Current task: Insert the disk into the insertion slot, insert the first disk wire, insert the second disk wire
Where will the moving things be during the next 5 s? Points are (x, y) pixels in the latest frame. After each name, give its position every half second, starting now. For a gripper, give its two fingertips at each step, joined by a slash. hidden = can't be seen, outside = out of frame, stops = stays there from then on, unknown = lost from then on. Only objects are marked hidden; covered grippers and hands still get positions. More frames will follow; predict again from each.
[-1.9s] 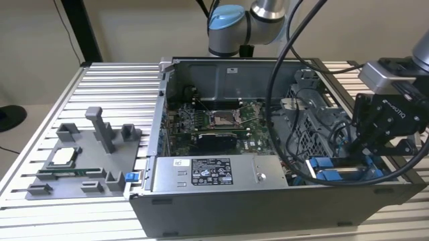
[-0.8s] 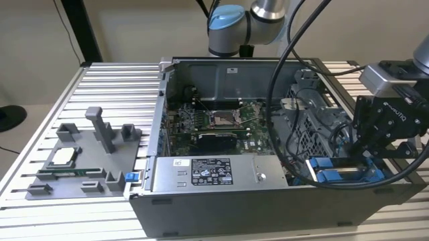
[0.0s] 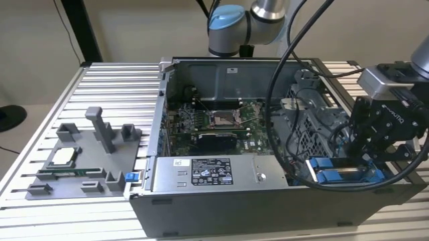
blue data cable with black connector: (346, 143) (351, 142) (354, 142) stops
gripper: (353, 157)/(353, 157) (359, 150)/(359, 150) (365, 142)/(365, 142) (367, 141)/(367, 141) (378, 140)/(378, 140) (376, 117)/(412, 156) (376, 118)/(410, 157) (373, 119)/(406, 158) (369, 121)/(399, 160) (367, 123)/(396, 160) (367, 122)/(396, 160)

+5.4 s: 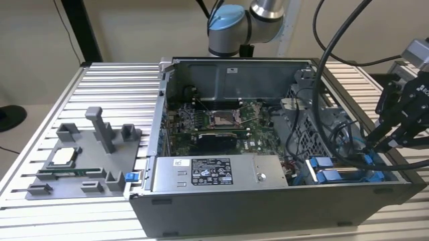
gripper: (374, 144)/(374, 144) (374, 144)/(374, 144) (374, 144)/(374, 144) (375, 141)/(375, 141) (381, 133)/(381, 133) (382, 129)/(382, 129) (383, 130)/(383, 130) (374, 110)/(407, 148) (374, 114)/(406, 152) (372, 117)/(404, 155) (370, 121)/(400, 159)

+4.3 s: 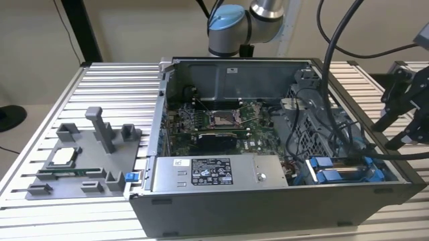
gripper: (373, 116)/(405, 154) (371, 120)/(401, 157) (369, 122)/(399, 160) (368, 123)/(398, 161) (368, 124)/(397, 161) (368, 123)/(398, 161) (368, 123)/(398, 161) (367, 124)/(398, 162) (367, 124)/(398, 162) (366, 124)/(397, 162) (369, 130)/(391, 158)

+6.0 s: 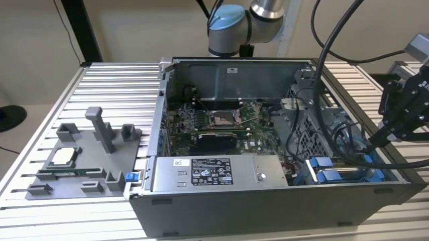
gripper: (375, 143)/(375, 143) (375, 143)/(375, 143) (367, 121)/(398, 159) (368, 122)/(399, 160) (368, 122)/(400, 160) (370, 122)/(402, 160) (370, 123)/(402, 161) (369, 124)/(400, 162) (367, 124)/(397, 163) stops

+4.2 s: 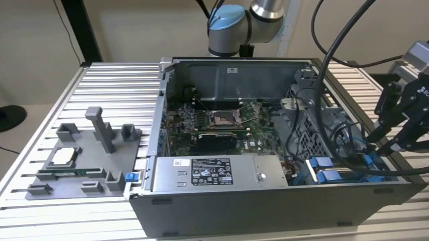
blue data cable with black connector: (357, 141) (357, 141) (357, 141) (357, 141) (357, 141) (357, 141) (357, 141) (356, 141) (356, 140) (352, 139) (347, 137)
gripper: (366, 124)/(397, 163) (366, 125)/(396, 163) (366, 125)/(396, 163) (365, 125)/(396, 163) (365, 125)/(395, 163) (364, 124)/(394, 163) (372, 146)/(372, 146) (372, 146)/(372, 146) (374, 141)/(374, 141) (369, 137)/(369, 137) (361, 136)/(361, 136)

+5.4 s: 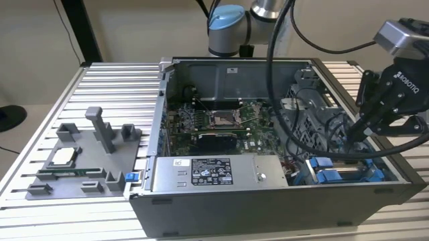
blue data cable with black connector: (343, 137) (340, 136) (340, 136) (340, 137) (340, 138) (339, 139) (338, 139) (338, 139) (337, 141) stops
gripper: (353, 136)/(353, 136) (349, 137)/(349, 137) (352, 139)/(352, 139) (352, 140)/(352, 140) (350, 142)/(350, 142) (349, 144)/(349, 144) (348, 145)/(348, 145) (348, 145)/(348, 145) (347, 146)/(347, 146) (345, 149)/(345, 149) (345, 150)/(345, 150)

